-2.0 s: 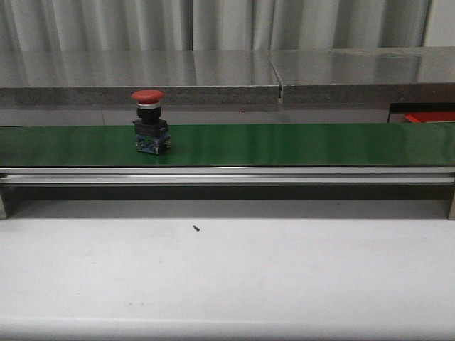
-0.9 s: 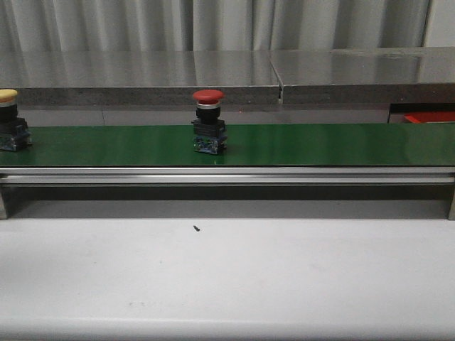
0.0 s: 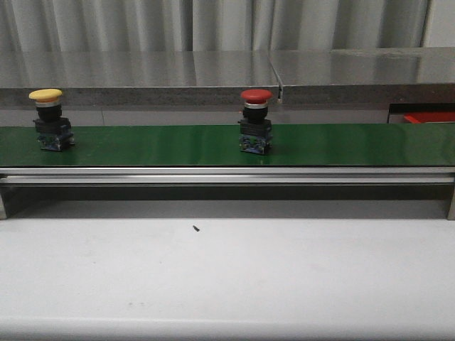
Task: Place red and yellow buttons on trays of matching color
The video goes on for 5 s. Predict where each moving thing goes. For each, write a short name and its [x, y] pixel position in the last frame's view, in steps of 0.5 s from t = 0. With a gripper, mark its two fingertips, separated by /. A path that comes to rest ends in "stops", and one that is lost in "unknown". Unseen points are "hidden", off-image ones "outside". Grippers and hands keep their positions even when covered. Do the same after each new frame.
red push button: [256, 122] [284, 121] [311, 121] [338, 121] [389, 83] [441, 45] hidden hidden hidden hidden hidden
yellow push button: [51, 120] [77, 120] [102, 120] [128, 119] [153, 119] [178, 119] [203, 119] [228, 119] [253, 119] [278, 118] [304, 118]
robot's right gripper: outside outside [433, 76]/outside [354, 97]/[394, 95] [353, 112]/[375, 109] [434, 36]/outside outside outside outside outside outside

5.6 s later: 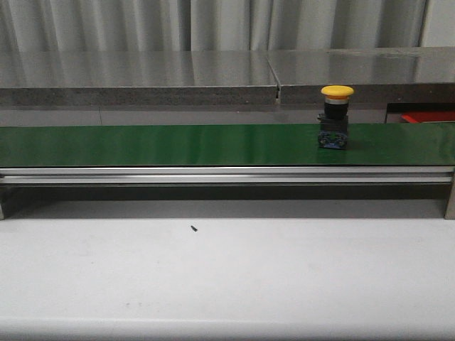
yellow push button: [335, 118] [363, 117] [390, 117] [412, 116] hidden hidden hidden hidden hidden hidden hidden
robot's right gripper: outside [425, 109]/outside [390, 105]/[429, 104] [403, 107]/[425, 108] outside outside outside outside outside outside outside

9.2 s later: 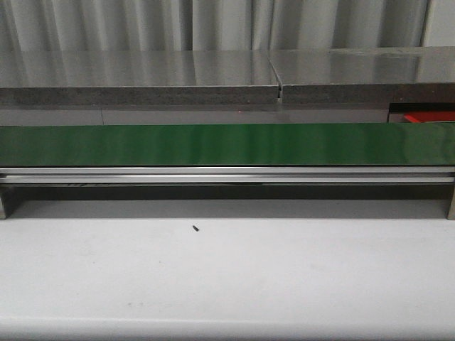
red push button: hidden hidden hidden hidden [4, 126] [18, 123] [35, 121] [59, 121] [83, 121] [109, 120] [136, 120]

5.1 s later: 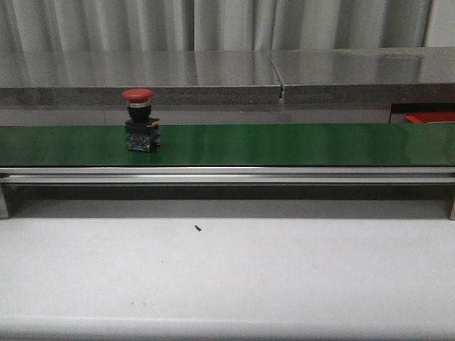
red push button: [141, 120] [166, 120] [187, 120] [210, 120] [234, 120] [260, 120] [285, 119] [311, 119] [336, 119] [365, 111] [405, 71]
yellow push button: hidden hidden hidden [4, 121] [13, 120] [35, 120] [59, 120] [83, 120] [107, 120] [132, 119] [156, 119]
robot's right gripper: outside outside outside outside outside outside outside outside [450, 80]/outside [374, 103]/[413, 101] [368, 103]/[389, 104]

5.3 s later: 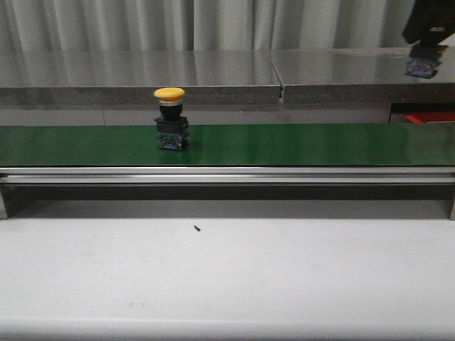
yellow push button: [171, 119] [196, 119] [220, 119] [245, 119] [267, 119] [292, 118] [320, 118] [347, 118] [391, 99] [448, 60] hidden
robot's right gripper: [417, 43]/[440, 44] outside outside outside outside outside [418, 96]/outside [352, 102]/[387, 101] [359, 121]/[380, 121] outside outside

